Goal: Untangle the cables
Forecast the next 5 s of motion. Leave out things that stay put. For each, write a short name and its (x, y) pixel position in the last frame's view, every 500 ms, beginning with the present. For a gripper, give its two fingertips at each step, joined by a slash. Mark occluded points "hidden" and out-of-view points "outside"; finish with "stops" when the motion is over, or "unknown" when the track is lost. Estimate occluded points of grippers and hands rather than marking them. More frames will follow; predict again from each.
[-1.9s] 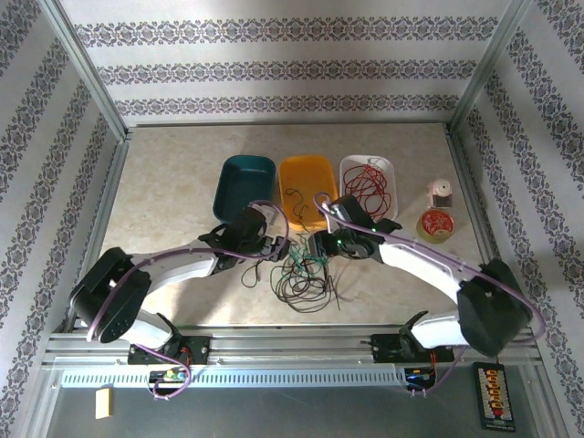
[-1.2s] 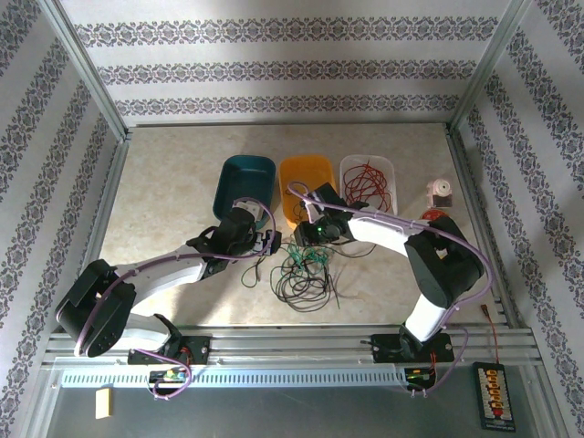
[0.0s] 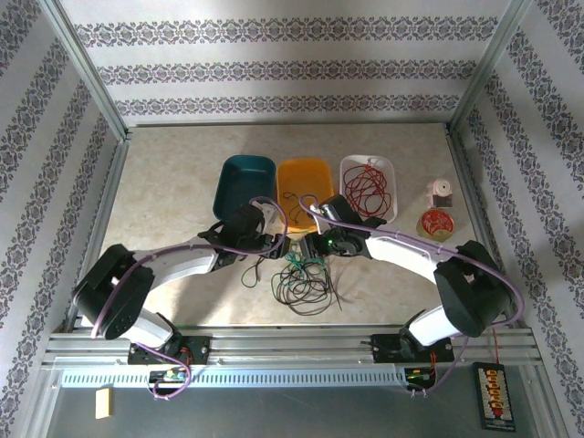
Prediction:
short green cable: (301, 262) (300, 260) (300, 258) (303, 241) (302, 222) (291, 209) (283, 202) (289, 218) (289, 213) (291, 208) (290, 207)
short green cable: (294, 270) (294, 270) (294, 270) (295, 266) (295, 259) (292, 255) (287, 255) (284, 260) stops
curly green cable: (307, 263) (305, 263) (304, 263) (305, 256) (305, 247) (299, 240) (293, 236) (290, 246) (293, 241) stops
short black cable: (299, 281) (299, 281) (299, 281) (299, 281) (299, 279) (299, 276) (297, 274) (294, 270) stops
robot's left gripper: (264, 234)/(285, 242) (278, 232)/(296, 238) (293, 235)/(293, 235) (300, 216)/(300, 216) (299, 203)/(299, 203) (277, 189)/(277, 189) (270, 184)/(270, 184) (282, 204)/(282, 204) (283, 197)/(283, 197) stops
robot's right gripper: (303, 248)/(315, 245) (311, 250)/(323, 247) (314, 254)/(326, 251) (310, 272)/(328, 265) (316, 268)/(323, 266) (323, 266)/(323, 266) (316, 266)/(325, 265) (295, 244)/(313, 237) (294, 242)/(295, 241) (315, 249)/(315, 249) (299, 237)/(312, 235)

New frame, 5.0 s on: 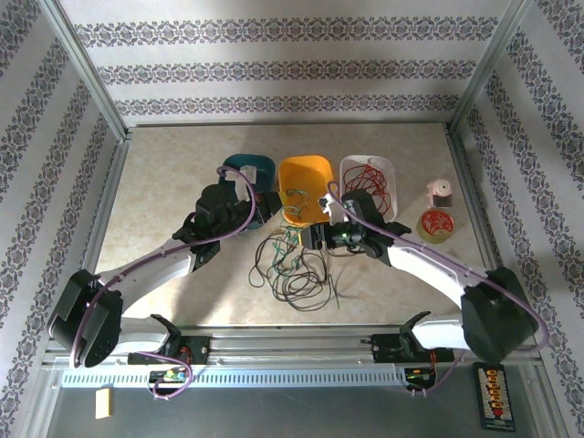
short green cable: (290, 207) (293, 195) (291, 194) (287, 188) (289, 168) (303, 171) (310, 182) (310, 188) stops
curly green cable: (293, 240) (293, 225) (299, 222) (313, 242) (322, 262) (325, 261) (327, 258) (330, 255) stops
robot's left gripper: (285, 196)/(285, 196) (282, 183)/(282, 183) (283, 183)/(283, 183) (271, 180)/(271, 180) (263, 149)/(263, 149) (294, 152)/(294, 152) (297, 161)/(314, 160) (300, 158)/(326, 164) (283, 225)/(305, 239) (264, 238)/(285, 248) (271, 240)/(275, 242)
robot's right gripper: (299, 237)/(312, 235) (289, 219)/(298, 222) (301, 217)/(301, 218) (322, 243)/(322, 243) (334, 272)/(334, 272) (333, 264)/(333, 264) (335, 263)/(335, 263) (340, 256)/(340, 256) (340, 248)/(340, 248) stops

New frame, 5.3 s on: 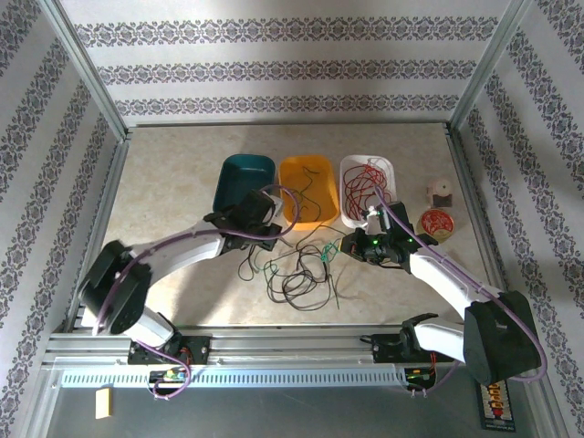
short green cable: (272, 257) (275, 234) (274, 232) (274, 229) (272, 225) (270, 217) (275, 195) (288, 177) (309, 184) (314, 186) (316, 187)
curly green cable: (329, 252) (324, 252) (314, 260) (305, 268) (305, 268) (305, 265) (302, 262) stops
short black cable: (290, 270) (285, 268) (283, 267) (280, 265) stops
robot's left gripper: (274, 233)/(274, 233) (277, 200)/(277, 200) (283, 202)/(283, 202) (277, 199)/(277, 199) (266, 196)/(266, 196) (273, 188)/(273, 188) (264, 179)/(264, 179) (279, 156)/(279, 156) (307, 163)/(307, 163) (311, 149)/(312, 149) (282, 145)/(314, 150)
robot's right gripper: (339, 248)/(339, 248) (337, 246)/(337, 246) (300, 251)/(313, 250) (273, 251)/(285, 245) (266, 247)/(277, 241) (268, 254)/(274, 251) (296, 247)/(296, 247) (303, 262)/(316, 258) (323, 229)/(340, 226) (340, 224)/(358, 225) (328, 240)/(345, 239)

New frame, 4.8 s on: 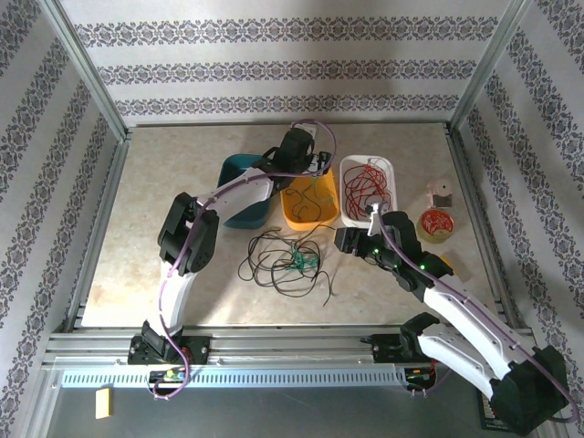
curly green cable: (302, 260) (302, 260) (306, 258) (310, 257) (323, 248) (334, 246) (333, 247) (335, 243) (337, 233) (333, 220) (321, 202)
robot's left gripper: (299, 152)/(323, 157) (262, 165)/(294, 172) (256, 242)/(278, 250) (270, 253)/(289, 264) (285, 259)/(286, 259) (280, 236)/(298, 249) (312, 246)/(322, 261) (320, 254)/(324, 261) (313, 265)/(313, 265) (299, 243)/(299, 243) (285, 210)/(285, 210)
robot's right gripper: (336, 232)/(354, 233) (303, 247)/(318, 242) (289, 249)/(300, 245) (299, 246)/(299, 246) (317, 225)/(317, 226) (327, 228)/(327, 228) (326, 226)/(326, 226) (327, 224)/(327, 224) (335, 217)/(335, 217) (333, 206)/(333, 206) (312, 177)/(323, 182)

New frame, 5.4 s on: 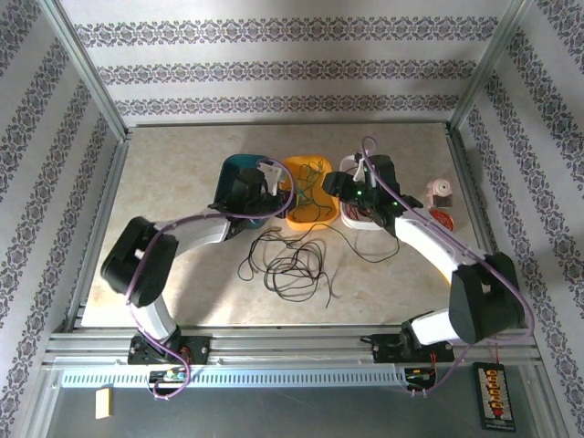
short black cable: (255, 255) (255, 255) (255, 255) (255, 255) (244, 234) (241, 150) (251, 158) (246, 202) (243, 208) stops
robot's left gripper: (296, 197)/(296, 197) (275, 178)/(301, 184) (233, 244)/(257, 249) (226, 275)/(247, 277) (222, 247)/(222, 247) (222, 154)/(222, 154) (220, 151)/(220, 151) (228, 190)/(228, 190) (221, 207)/(223, 207) (217, 184)/(249, 182) (222, 260)/(251, 264)
robot's right gripper: (325, 181)/(337, 187) (319, 221)/(333, 222) (315, 240)/(329, 239) (315, 239)/(330, 238) (316, 236)/(330, 235) (316, 234)/(330, 234) (319, 234)/(334, 234) (320, 234)/(335, 233) (320, 234)/(335, 233) (320, 235)/(335, 234) (298, 263)/(312, 258)

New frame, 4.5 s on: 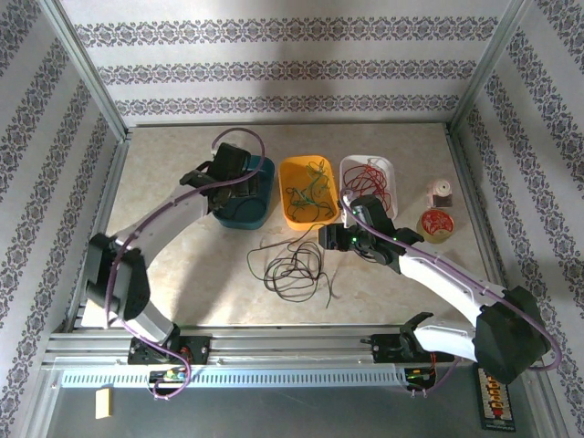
short black cable: (276, 260) (276, 260) (276, 260) (271, 237) (232, 169) (226, 142) (228, 125) (238, 172) (239, 187) stops
long black cable: (307, 269) (306, 271) (306, 272) (303, 268) (300, 261) stops
robot's left gripper: (218, 183)/(249, 182) (222, 261)/(251, 265) (247, 265)/(253, 266) (256, 205)/(257, 205) (216, 154)/(216, 154) (196, 119)/(196, 119) (207, 108)/(208, 108) (225, 191)/(225, 191) (224, 186)/(246, 183) (246, 167)/(278, 170) (275, 267)/(293, 287)
robot's right gripper: (320, 235)/(335, 234) (298, 263)/(312, 258) (302, 270)/(315, 264) (303, 268)/(317, 264) (301, 262)/(314, 258) (314, 260)/(329, 258) (317, 252)/(332, 250) (318, 246)/(333, 244) (318, 244)/(333, 241) (309, 265)/(323, 260) (330, 244)/(345, 244)

